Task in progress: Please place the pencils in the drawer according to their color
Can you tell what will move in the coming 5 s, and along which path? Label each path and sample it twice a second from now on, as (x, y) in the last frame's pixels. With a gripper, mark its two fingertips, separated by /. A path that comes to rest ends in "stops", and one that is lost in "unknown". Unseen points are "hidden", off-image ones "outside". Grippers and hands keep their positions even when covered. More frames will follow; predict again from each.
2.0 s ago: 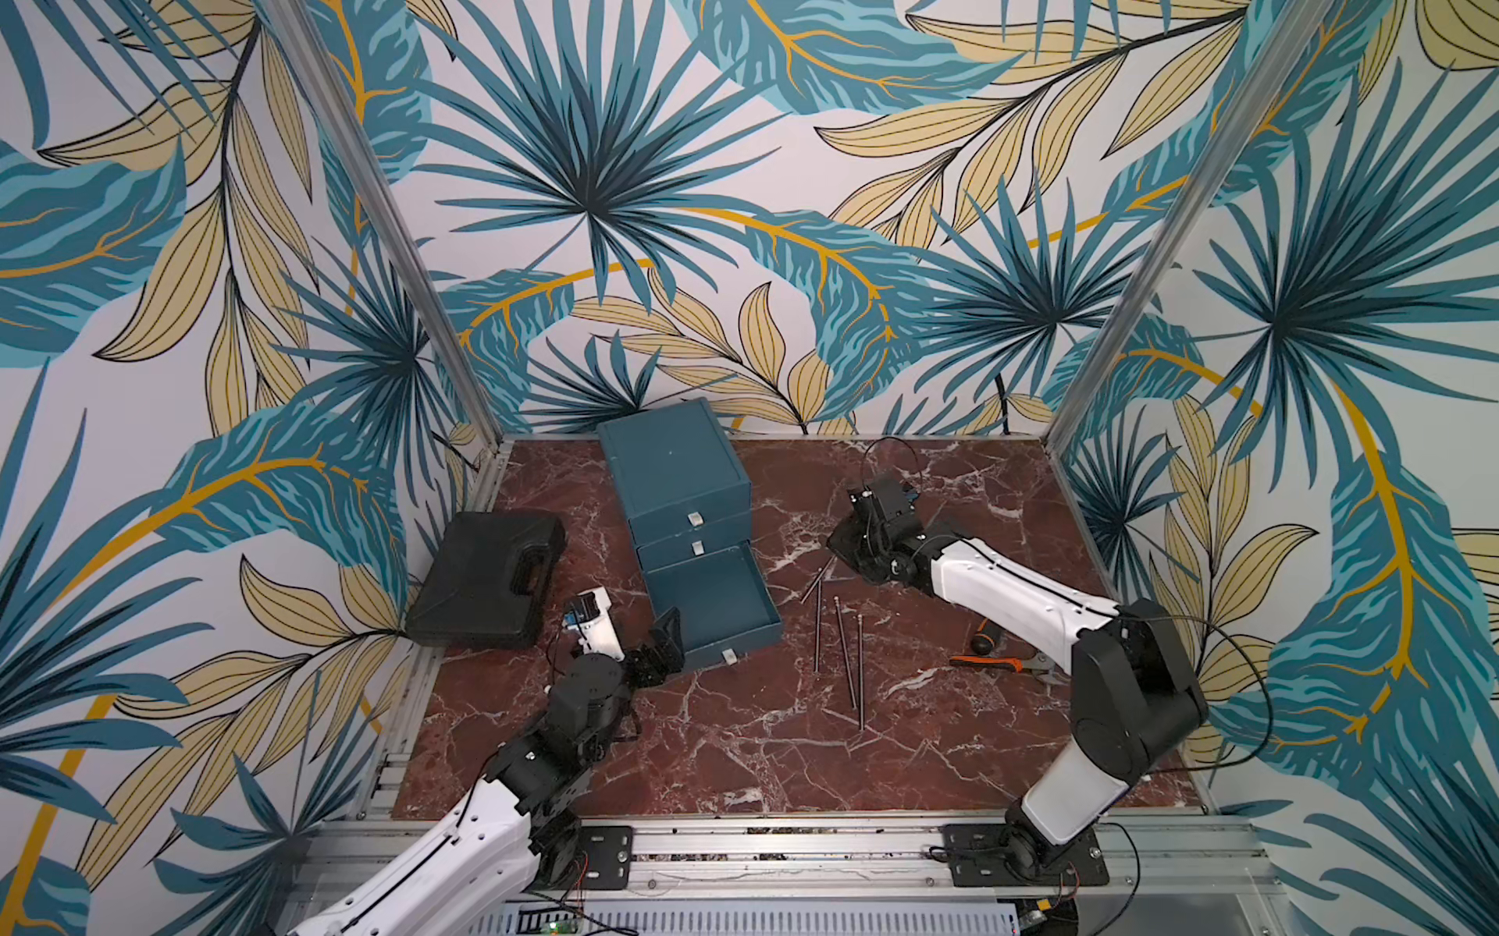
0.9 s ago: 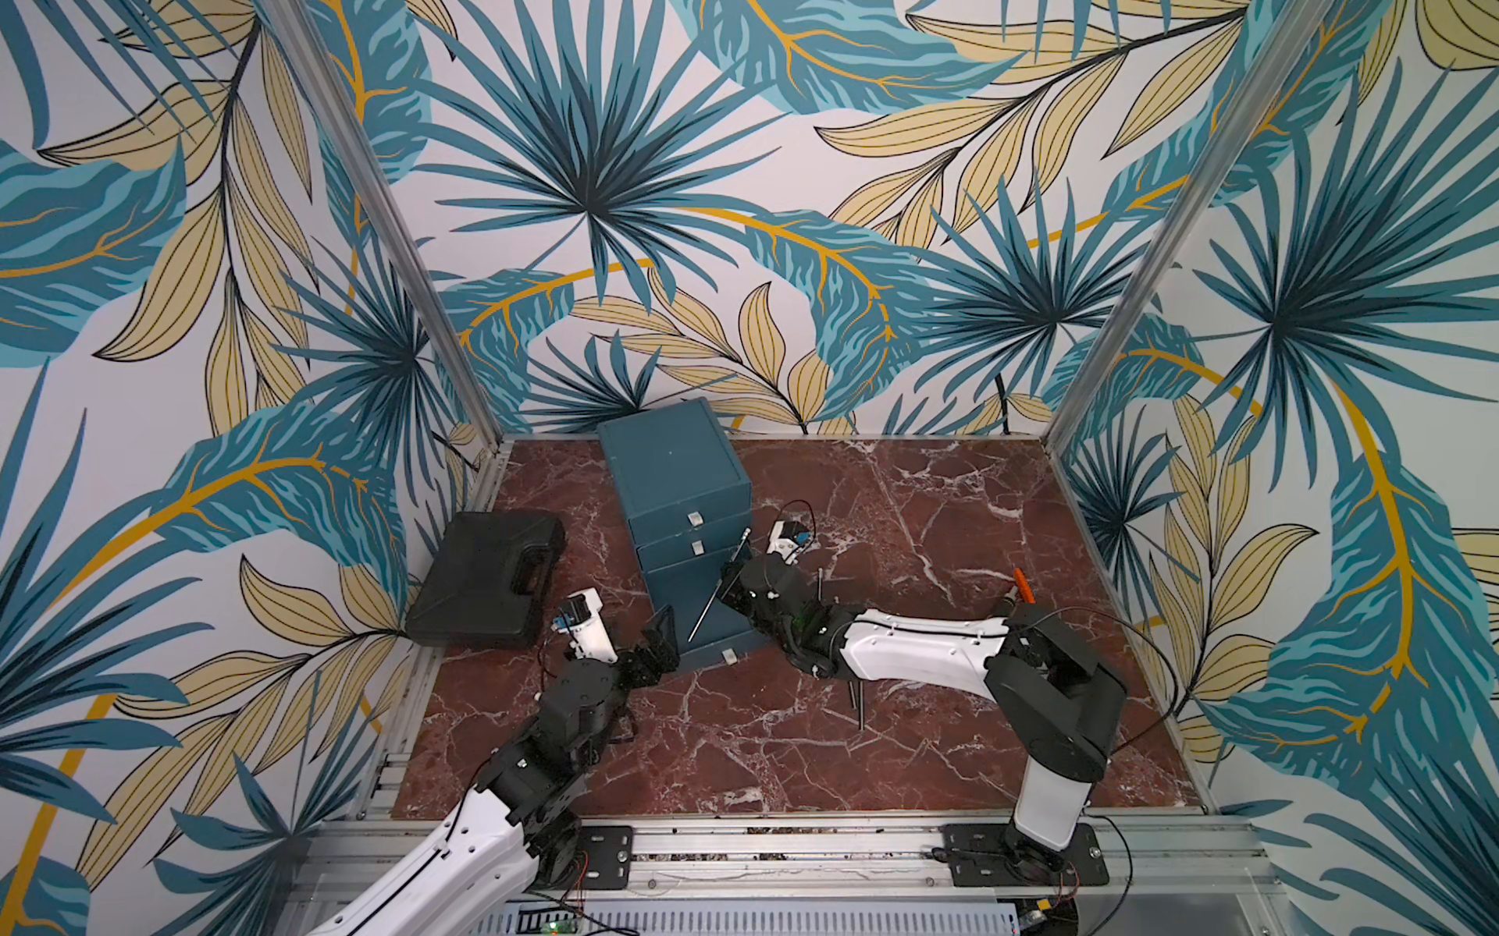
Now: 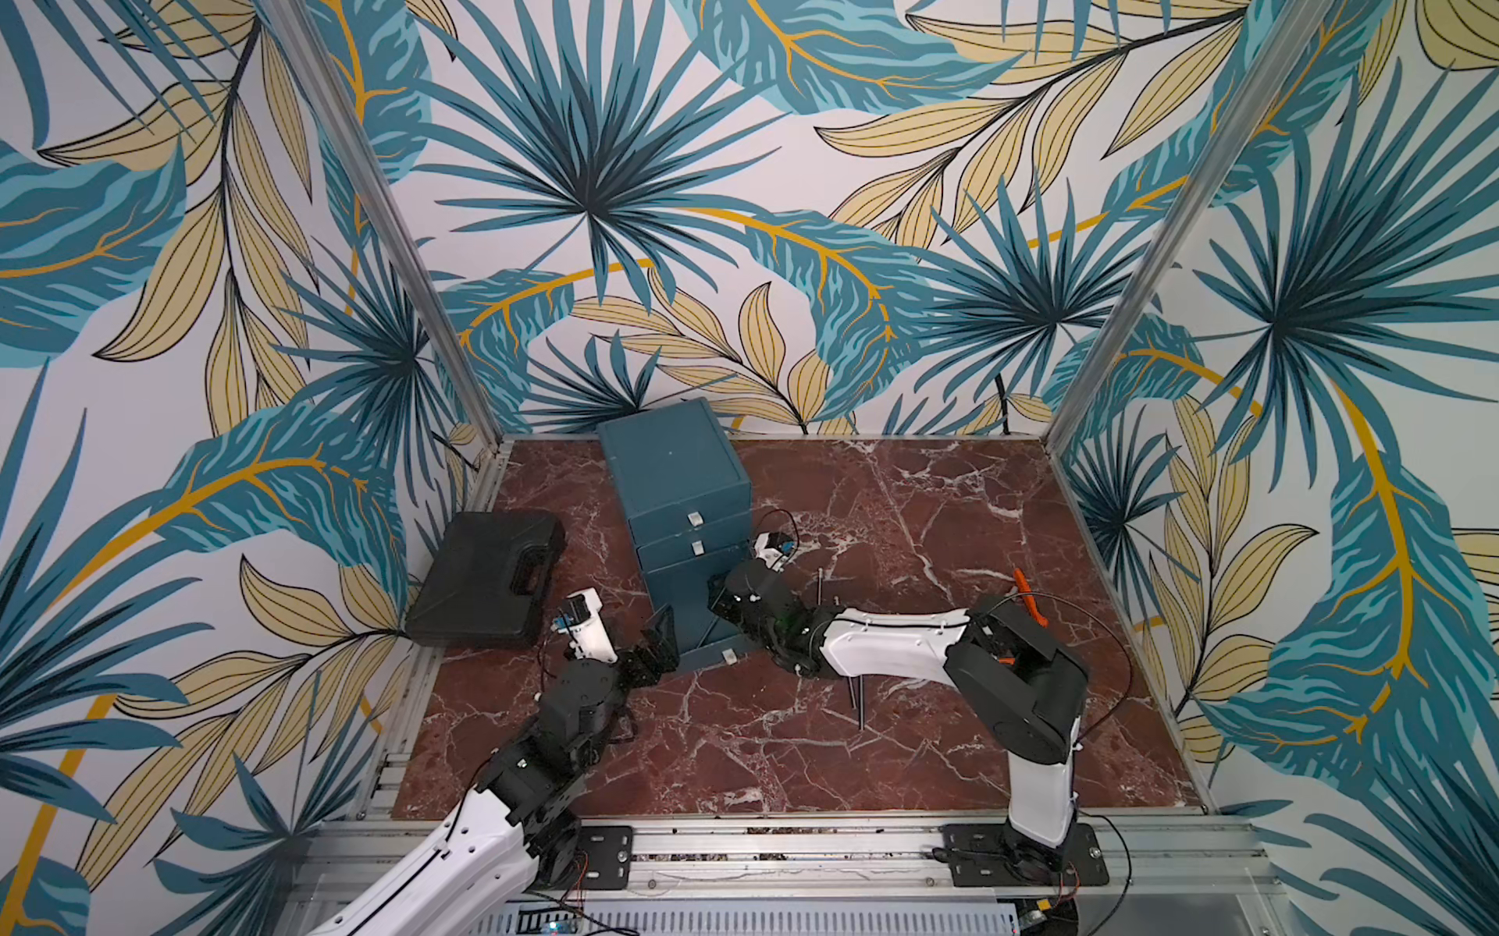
robot's left gripper: (615, 621)/(670, 609) (619, 624)/(673, 613) (668, 604)/(726, 600) (733, 587)/(792, 591) (766, 594)/(813, 603) (792, 609)/(824, 620) (805, 614)/(827, 623) stops
robot's right gripper: (710, 579)/(722, 585) (714, 561)/(735, 569) (798, 556)/(842, 570) (916, 585)/(975, 614) (964, 603)/(1025, 635) stops

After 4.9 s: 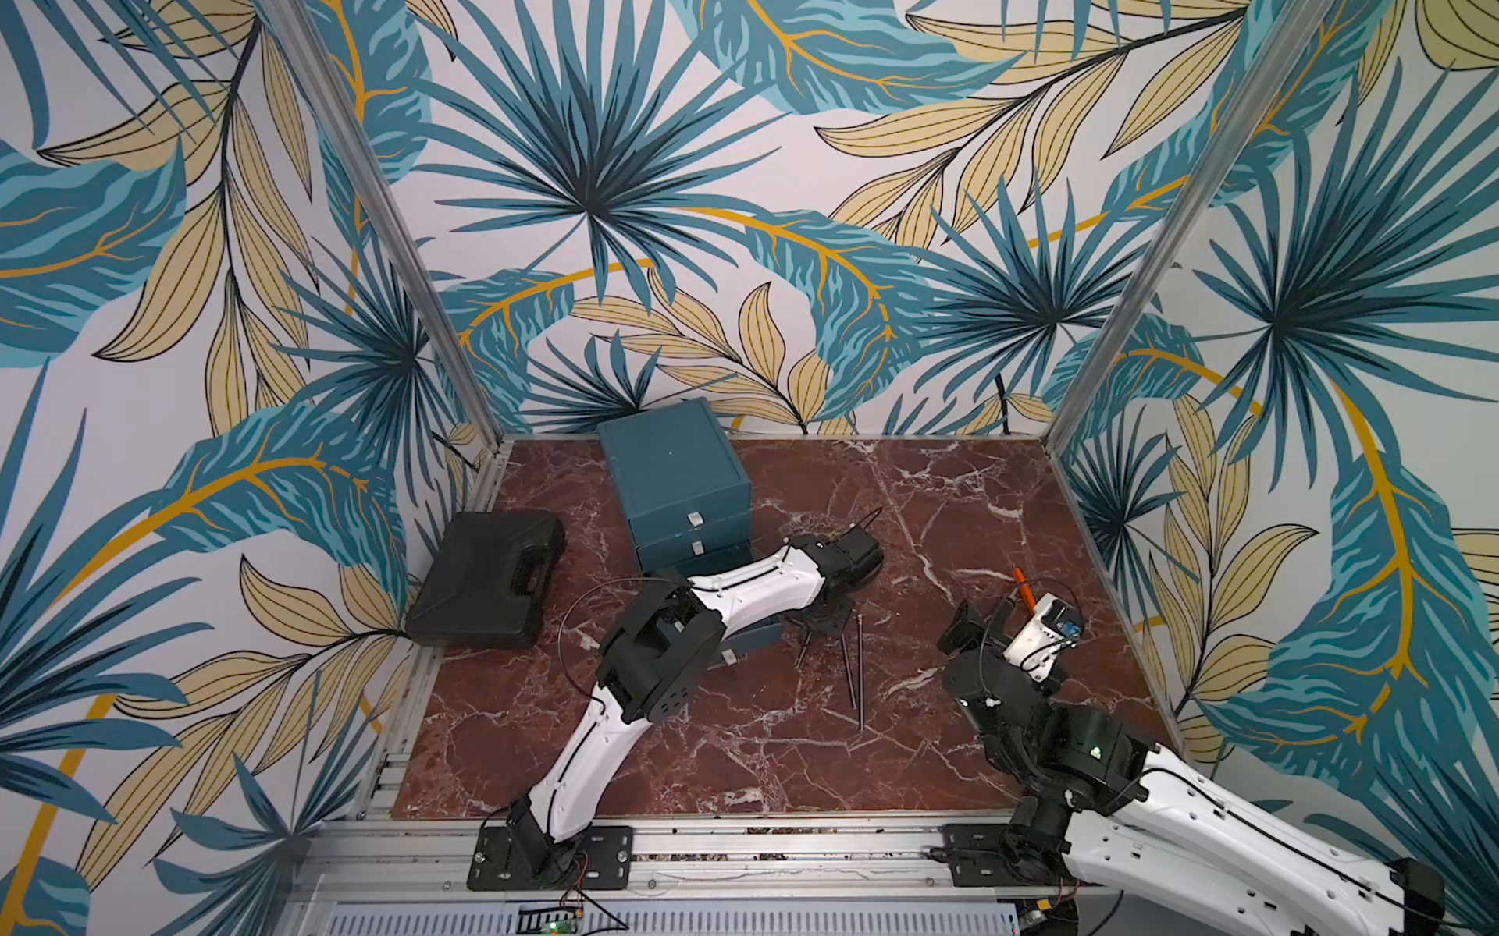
dark blue pencil: (822, 615) (822, 613) (822, 613) (822, 603) (800, 591) (753, 597) (719, 607) stops
robot's left gripper: (809, 622)/(819, 627) (813, 624)/(818, 626) (814, 622)/(818, 625) (816, 614)/(820, 616) (805, 574)/(810, 576) (744, 583)/(749, 585) (708, 594)/(713, 596) (707, 607)/(711, 610) (706, 614)/(710, 616) (699, 606)/(715, 615) (673, 572)/(729, 588)
robot's right gripper: (964, 604)/(1026, 638) (964, 604)/(1025, 639) (961, 605)/(1022, 639) (959, 606)/(1020, 639) (960, 606)/(1021, 639) (960, 601)/(1021, 635) (953, 601)/(1014, 633) (944, 602)/(1007, 632) (934, 606)/(997, 634) (925, 609)/(989, 636) (886, 616)/(948, 632)

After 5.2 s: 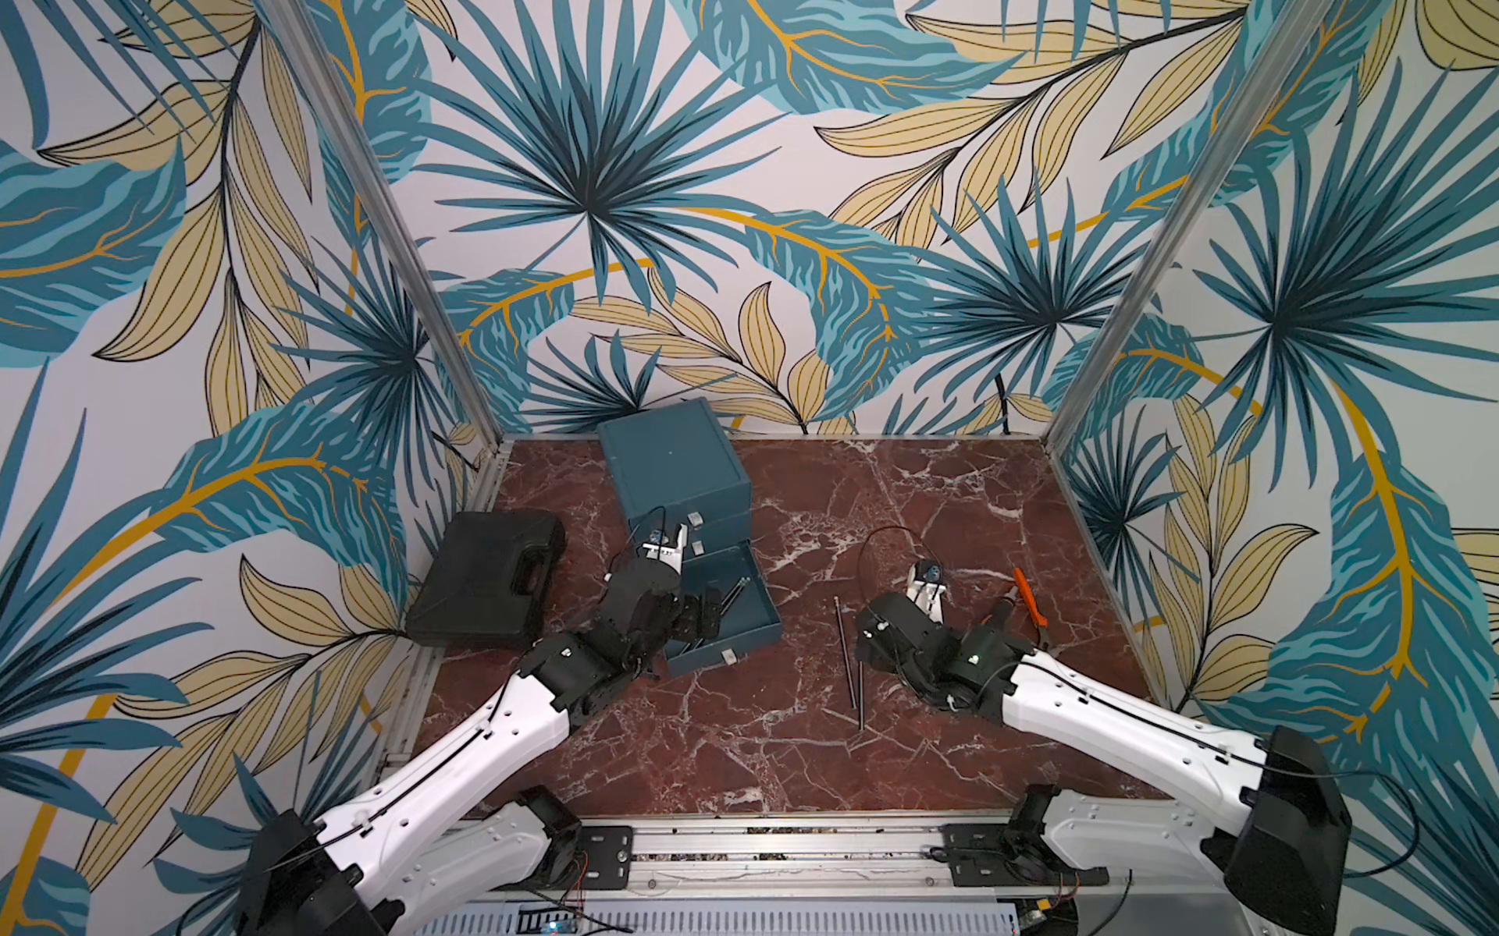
dark pencil: (860, 667) (860, 667) (860, 667) (860, 667) (860, 667) (863, 658) (834, 632) (753, 592) (712, 592) (708, 598) (706, 605)
robot's left gripper: (656, 573)/(720, 586) (599, 582)/(666, 575) (577, 587)/(645, 572) (574, 591)/(641, 575) (572, 592)/(639, 575) (571, 592)/(638, 574) (571, 594)/(637, 576) (571, 594)/(638, 576) (576, 594)/(643, 579) stops
robot's right gripper: (868, 626)/(928, 637) (855, 658)/(892, 663) (856, 671)/(876, 672) (856, 675)/(864, 676) (857, 674)/(861, 674) (863, 666)/(867, 667) (834, 632)/(838, 632) (749, 590)/(752, 591) (708, 589)/(710, 590) (701, 589)/(703, 590) (693, 587)/(702, 593)

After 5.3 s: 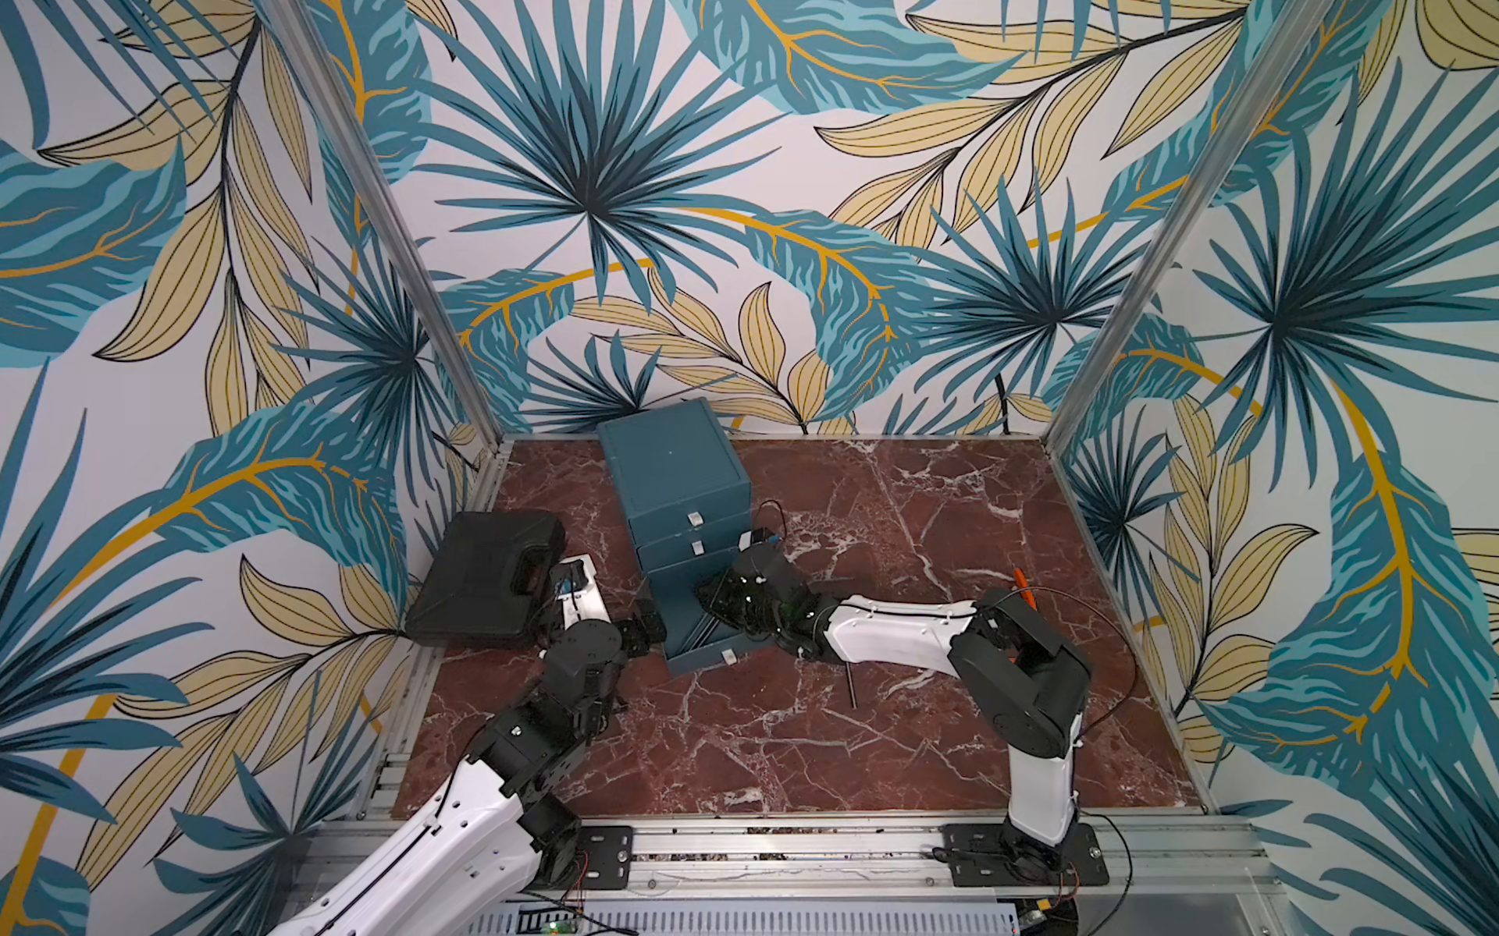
dark pencil: (846, 653) (846, 653) (846, 653) (846, 653) (846, 653) (846, 653) (844, 653) (843, 652) (838, 645) (825, 631) (808, 613)
robot's right gripper: (693, 588)/(703, 594) (706, 583)/(718, 588) (758, 601)/(773, 603) (814, 627)/(834, 627) (835, 643)/(854, 642) (840, 644)/(853, 643) (841, 643)/(844, 643) (841, 643)/(844, 643) (838, 633)/(841, 633) (830, 621)/(832, 622) (813, 601)/(815, 602)

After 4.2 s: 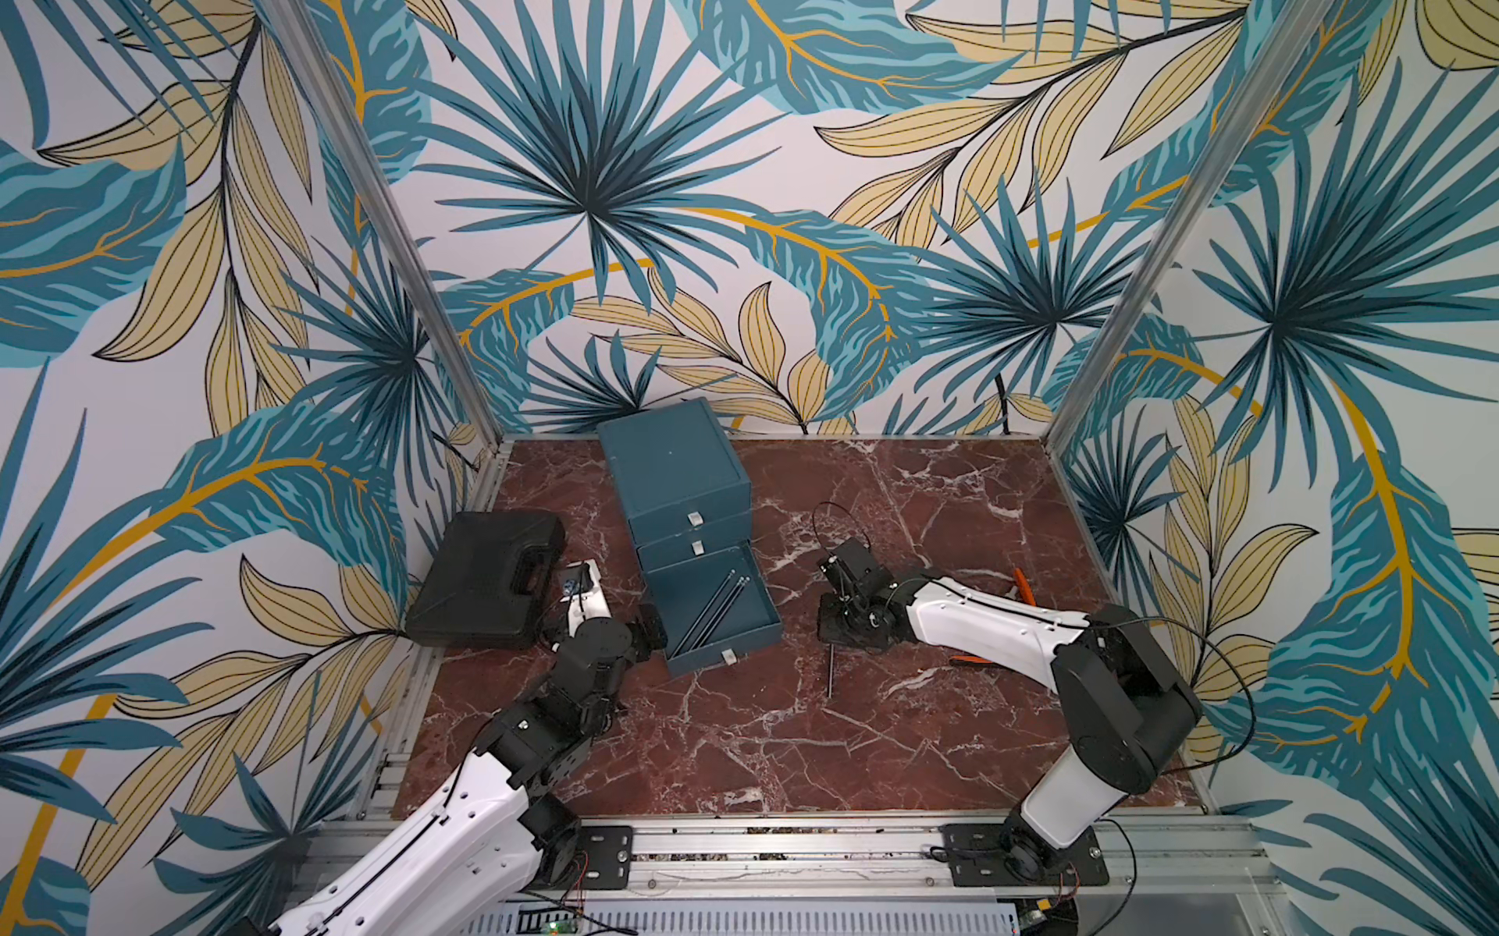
dark pencil: (834, 641) (817, 623) (791, 606) (731, 592) (707, 589) (697, 595) (691, 600) (694, 605) stops
robot's left gripper: (583, 604)/(649, 591) (583, 606)/(649, 592) (589, 603)/(655, 589) (596, 604)/(660, 591) (594, 603)/(658, 589) (593, 605)/(657, 592) (588, 608)/(653, 595) (589, 608)/(654, 595) (589, 612)/(654, 600) (598, 620)/(662, 613) (622, 621)/(683, 620)
robot's right gripper: (830, 629)/(833, 630) (828, 609)/(831, 610) (789, 592)/(792, 593) (729, 585)/(731, 585) (707, 574)/(709, 575) (698, 571)/(700, 571) (692, 575)/(694, 576) (687, 577)/(696, 581) (683, 579)/(698, 584) (685, 565)/(721, 571) (731, 572)/(786, 576)

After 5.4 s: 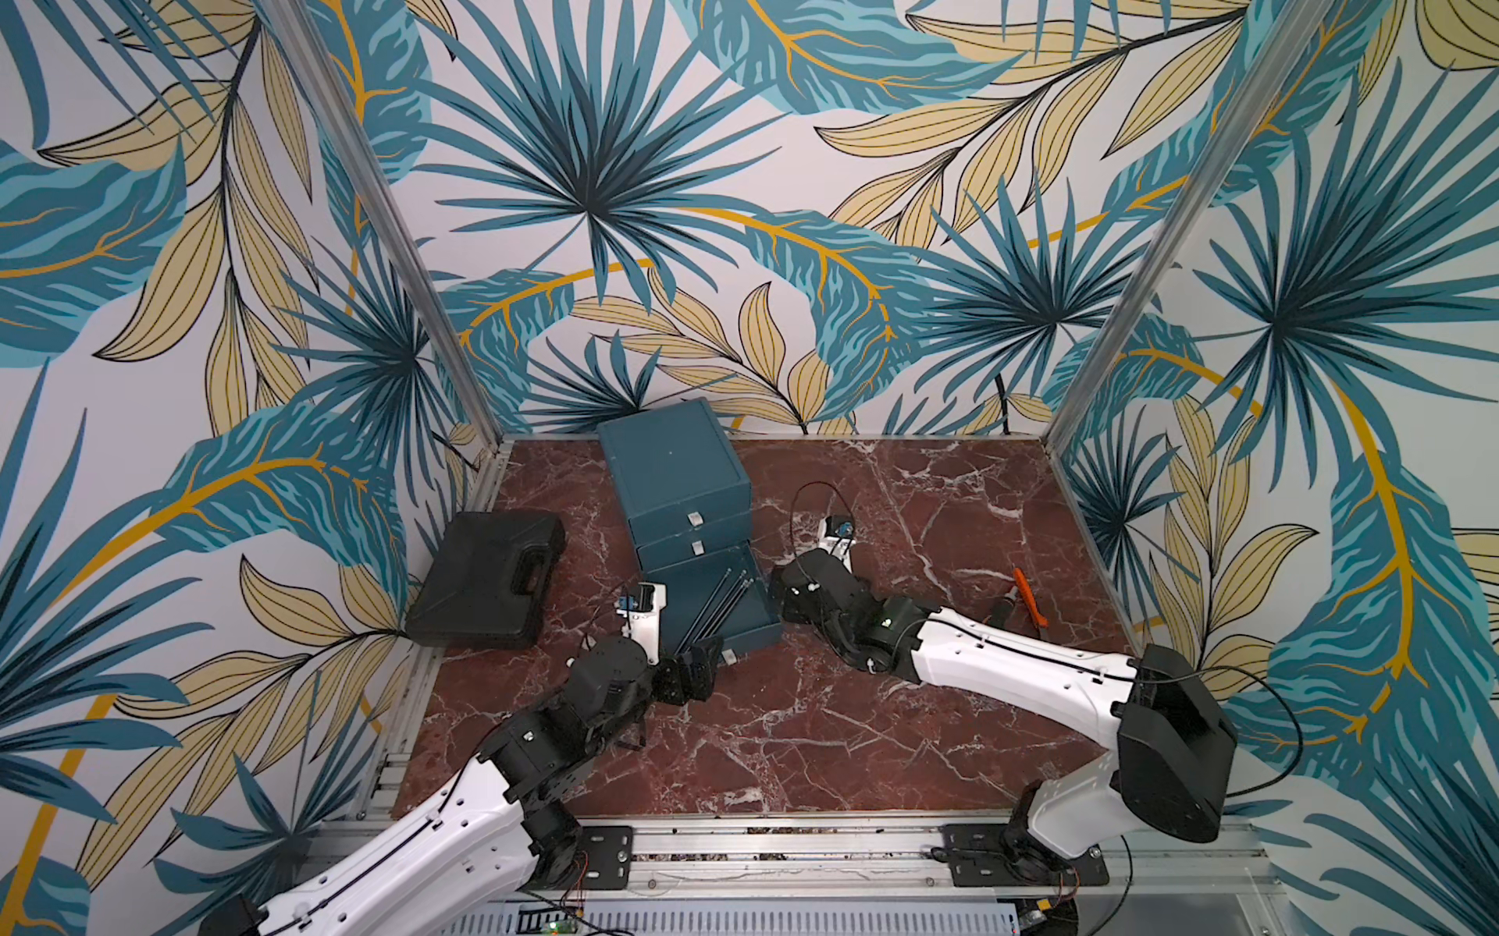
dark blue pencil: (714, 615) (714, 615) (714, 615) (714, 612) (714, 608) (714, 601) (712, 590) (710, 583) hidden hidden hidden
dark blue pencil: (721, 615) (721, 615) (721, 615) (721, 613) (721, 610) (719, 604) (716, 592) (714, 585) hidden hidden hidden
dark pencil: (705, 611) (705, 611) (705, 611) (705, 608) (705, 605) (705, 599) (702, 588) (700, 580) hidden hidden hidden
dark pencil: (703, 611) (703, 611) (703, 611) (703, 608) (703, 605) (700, 599) (697, 588) (696, 580) hidden hidden hidden
teal drawer: (712, 611) (712, 611) (712, 611) (711, 608) (710, 605) (707, 599) (704, 585) (699, 573) (695, 558) (689, 543) (685, 533)
robot's left gripper: (662, 630)/(721, 640) (699, 651)/(757, 670) (717, 664)/(768, 681) (707, 671)/(749, 681) (706, 656)/(736, 663) (707, 650)/(728, 654) (702, 633)/(723, 636) (696, 621)/(722, 624) (674, 617)/(722, 619) (627, 616)/(690, 611) (597, 627)/(662, 618)
robot's right gripper: (774, 574)/(833, 581) (818, 587)/(878, 598) (835, 592)/(895, 605) (836, 592)/(896, 606) (837, 585)/(897, 599) (823, 581)/(883, 593) (776, 605)/(826, 612) (738, 615)/(759, 621) (711, 589)/(727, 595) (705, 567)/(720, 574) (699, 561)/(712, 568)

